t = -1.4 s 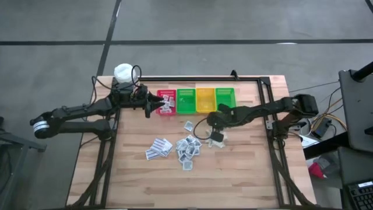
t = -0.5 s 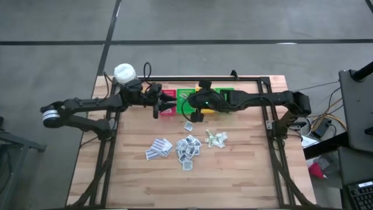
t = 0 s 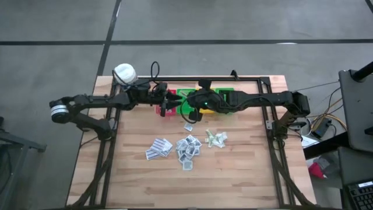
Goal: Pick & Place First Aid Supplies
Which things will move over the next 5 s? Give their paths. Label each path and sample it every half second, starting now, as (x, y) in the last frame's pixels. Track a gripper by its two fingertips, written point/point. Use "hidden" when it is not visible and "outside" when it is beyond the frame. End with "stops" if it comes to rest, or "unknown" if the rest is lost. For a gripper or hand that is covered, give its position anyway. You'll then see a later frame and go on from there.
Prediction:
robot's left gripper: (182, 98)/(183, 102) (184, 93)/(184, 98) (184, 92)/(184, 95) (185, 94)/(185, 94) (184, 93)/(184, 93) (185, 96)/(185, 96) (189, 95)/(189, 95) (188, 98)/(188, 98) (188, 98)/(190, 101) (187, 93)/(190, 97) (185, 87)/(188, 91)
robot's right gripper: (188, 95)/(188, 95) (188, 96)/(188, 96) (188, 98)/(188, 98) (188, 98)/(188, 98) (192, 98)/(193, 94) (204, 103)/(205, 98) (206, 103)/(207, 100) (209, 102)/(210, 98) (211, 102)/(213, 99) (218, 106)/(219, 103) (222, 127)/(222, 124)

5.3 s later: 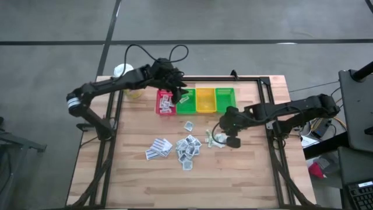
robot's left gripper: (186, 86)/(188, 92) (181, 89)/(182, 95) (164, 90)/(165, 96) (159, 93)/(160, 99) stops
robot's right gripper: (222, 132)/(222, 130) (215, 134)/(215, 132) (213, 135)/(213, 132) (210, 139)/(211, 135) (211, 141)/(211, 136) (208, 131)/(210, 127) (207, 132)/(209, 128) (209, 131)/(209, 131) (208, 132)/(209, 132) (201, 132)/(201, 132) (197, 134)/(197, 134)

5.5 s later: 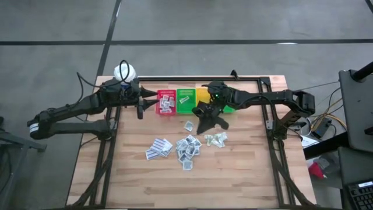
robot's right gripper: (196, 133)/(196, 133) (190, 103)/(190, 103) (187, 94)/(187, 94) (185, 102)/(185, 102) (187, 104)/(187, 103) (187, 104)/(188, 100) (197, 103)/(198, 100) (210, 114)/(210, 112) (216, 129)/(216, 127) (215, 137)/(215, 136) (210, 141)/(209, 138)

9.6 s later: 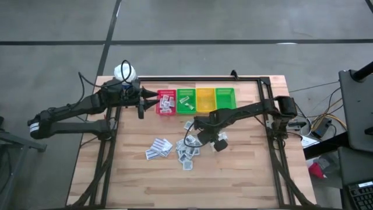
small adhesive bandage packet: hidden hidden (211, 138) hidden hidden hidden hidden hidden (185, 109) stops
robot's right gripper: (207, 141)/(207, 141) (206, 143)/(206, 143) (209, 138)/(209, 138) (197, 125)/(197, 125) (186, 98)/(186, 98) (183, 105)/(183, 105) (183, 106)/(183, 106) (185, 105)/(184, 101) (197, 108)/(197, 107) (209, 122)/(209, 122) (213, 133)/(213, 133)

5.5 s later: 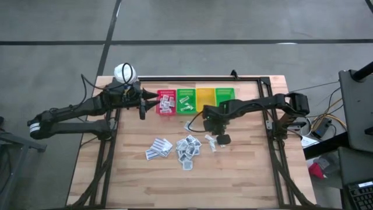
small adhesive bandage packet: (209, 138) (209, 138) (209, 138) (209, 138) hidden hidden (207, 133) (211, 128) hidden hidden hidden
robot's right gripper: (212, 136)/(212, 136) (210, 138)/(209, 134) (211, 143)/(209, 138) (209, 140)/(208, 135) (207, 138)/(207, 134) (207, 134)/(207, 134) (202, 134)/(202, 134) (208, 126)/(208, 126) (192, 100)/(192, 100) (186, 97)/(186, 97) (185, 104)/(185, 104)

